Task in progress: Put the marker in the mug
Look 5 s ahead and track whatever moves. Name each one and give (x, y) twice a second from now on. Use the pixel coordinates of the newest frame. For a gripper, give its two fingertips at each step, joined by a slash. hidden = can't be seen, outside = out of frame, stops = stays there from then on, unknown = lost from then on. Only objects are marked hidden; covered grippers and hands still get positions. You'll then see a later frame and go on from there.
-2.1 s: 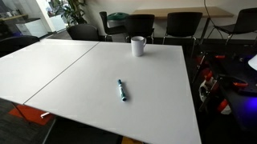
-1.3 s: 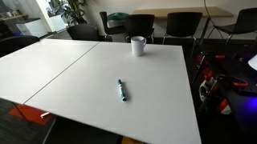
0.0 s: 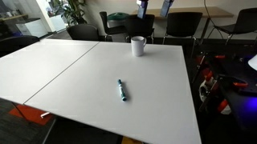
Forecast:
green and white marker: (122, 90) (122, 90) (122, 90) (122, 90) (122, 90) (121, 90) (120, 91) (118, 91) (116, 88) (113, 75) (117, 54)
gripper: (161, 16)/(141, 17) (160, 25)/(140, 27) (146, 44)/(126, 49) (133, 64)/(114, 68) (129, 73)/(110, 77) (126, 80)/(108, 83) (125, 86)/(110, 89) (120, 89)/(114, 90) (117, 87)/(113, 88) (112, 73)/(108, 74) (117, 54)/(113, 54)

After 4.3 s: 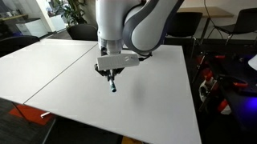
green and white marker: (112, 81) (115, 61) (124, 40) (132, 22) (140, 15) (140, 10) (141, 5) (138, 9) (139, 19) (141, 27) (138, 32)
gripper: (112, 79)/(109, 80) (114, 60)/(111, 61) (124, 40)/(120, 40) (134, 20)/(130, 20) (141, 11)/(138, 12) (142, 1)/(139, 2) outside (138, 3)/(135, 4) (139, 14)/(136, 14) (141, 22)/(139, 23) (138, 28)/(136, 28)

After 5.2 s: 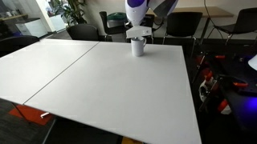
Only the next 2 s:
green and white marker: (137, 34) hidden hidden hidden (137, 45)
gripper: (136, 28)/(134, 29) (134, 30)/(132, 31) (135, 31)/(132, 31) (140, 26)/(129, 27) (142, 12)/(127, 11)

